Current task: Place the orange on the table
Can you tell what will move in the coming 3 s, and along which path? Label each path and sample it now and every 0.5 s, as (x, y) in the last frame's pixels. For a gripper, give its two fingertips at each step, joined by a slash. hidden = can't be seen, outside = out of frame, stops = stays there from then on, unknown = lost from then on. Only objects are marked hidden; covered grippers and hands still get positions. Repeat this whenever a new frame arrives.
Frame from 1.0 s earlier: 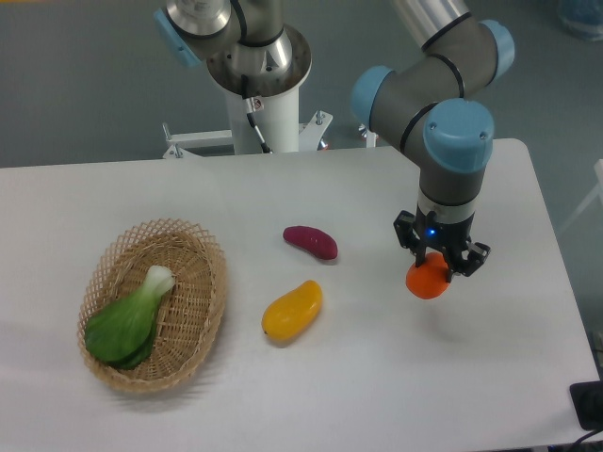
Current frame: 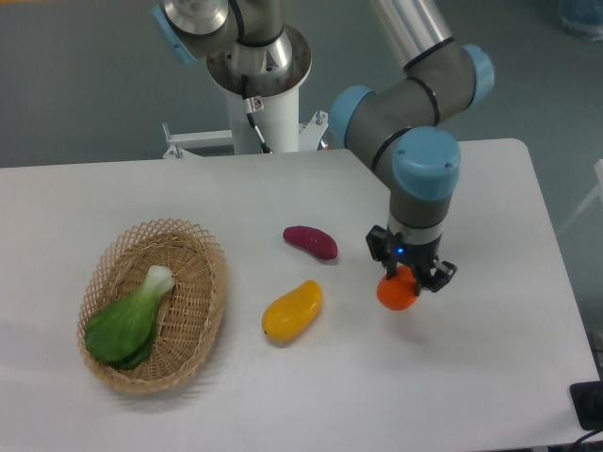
orange: (398, 288) (375, 291) (365, 288) (373, 305) (384, 306) stops
gripper: (416, 291)/(392, 277) (395, 294)/(373, 280) (385, 292)/(360, 276) (398, 298)/(355, 270) (429, 291)/(382, 266) (473, 282)/(421, 261) (507, 275)/(453, 254)

